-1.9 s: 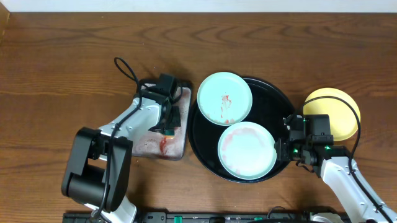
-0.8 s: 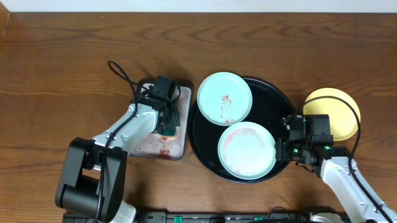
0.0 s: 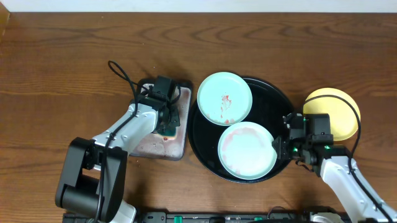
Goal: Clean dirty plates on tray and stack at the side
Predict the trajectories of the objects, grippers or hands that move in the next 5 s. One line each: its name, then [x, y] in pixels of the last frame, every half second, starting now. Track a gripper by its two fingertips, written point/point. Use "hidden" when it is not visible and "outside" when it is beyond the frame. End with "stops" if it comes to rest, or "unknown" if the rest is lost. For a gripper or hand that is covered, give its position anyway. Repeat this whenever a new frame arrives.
mint plate with pink smears: [247, 151] [248, 147] [259, 128] [275, 123] [271, 119] [263, 107] [261, 105] [288, 102] [333, 108] [332, 114] [332, 114]
robot's right gripper: [273, 144]/[278, 144] [272, 145]/[272, 145] [288, 125]/[288, 125] [305, 120]/[305, 120] [293, 111]/[293, 111] [275, 99]/[275, 99] [275, 98]/[275, 98] [318, 102]/[318, 102] [357, 125]/[357, 125] [333, 95]/[341, 103] [267, 80]/[281, 78]

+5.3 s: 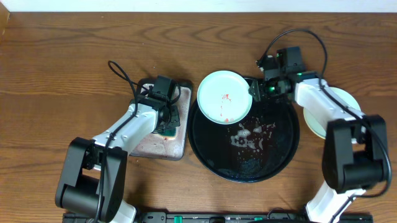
mint plate with red stains: [225, 97] [225, 97] [241, 113] [241, 119] [241, 125] [240, 125] [239, 126] [234, 130] [231, 132] stops
green and yellow sponge: [167, 122] [167, 122] [167, 122] [164, 112] [162, 104] [163, 103] [164, 101] [176, 110] [208, 123] [233, 129] [235, 129]
robot's left gripper: [167, 122]/[168, 122] [167, 122]/[168, 122] [167, 122]/[168, 122] [163, 110]/[164, 110] [160, 103]/[161, 103] [160, 100]/[161, 100] [160, 100]/[161, 100] [170, 115]/[171, 115] [208, 117]/[209, 117] [239, 134]/[240, 135] [218, 122]/[219, 122]
robot's right gripper: [250, 91]/[259, 89] [249, 96]/[249, 96] [269, 109]/[269, 109] [267, 122]/[267, 122] [267, 120]/[267, 120] [267, 120]/[267, 120] [267, 120]/[267, 120] [257, 126]/[257, 126] stops

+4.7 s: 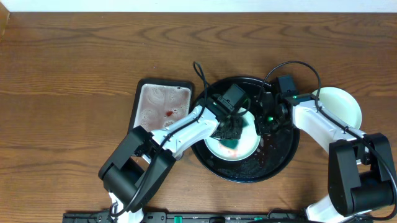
mint plate with red stains: [231, 132] [231, 132] [231, 132] [231, 133] [232, 131] [239, 121] [261, 104] [253, 93] [270, 95] [307, 99] [330, 109]
green and yellow sponge: [233, 131] [237, 128] [220, 125] [183, 111] [171, 112] [166, 117] stops
robot's left gripper: [230, 133]/[232, 133] [232, 122]/[234, 123] [221, 129]/[222, 129] [180, 107]/[181, 106] [163, 112]/[164, 112] [154, 115]/[173, 114] [146, 117]/[170, 115] stops
robot's right gripper: [257, 129]/[257, 129] [257, 129]/[257, 129] [257, 129]/[257, 129] [254, 128]/[259, 128] [254, 128]/[254, 128] [266, 115]/[266, 115] [289, 98]/[289, 98] [276, 95]/[276, 95] [285, 92]/[285, 92] [339, 102]/[339, 102] [359, 115]/[365, 121]

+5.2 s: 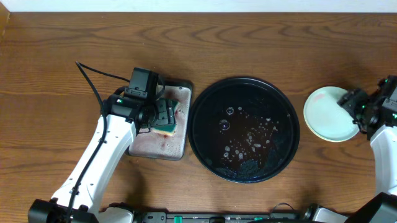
robot's left gripper: [146, 117]/[170, 114] [133, 138]/[158, 132] [128, 150]/[153, 146] [117, 153]/[144, 153] [117, 153]/[144, 153] [117, 153]/[144, 153] [117, 153]/[144, 153] [117, 153]/[144, 153] [116, 151]/[142, 149] [115, 124]/[142, 125] [116, 126]/[143, 127]
robot's right gripper: [344, 94]/[359, 109] [273, 122]/[300, 127] [279, 139]/[310, 138] [291, 156]/[326, 152] [289, 163]/[323, 160] [293, 131]/[329, 125] [285, 129]/[317, 125] stops

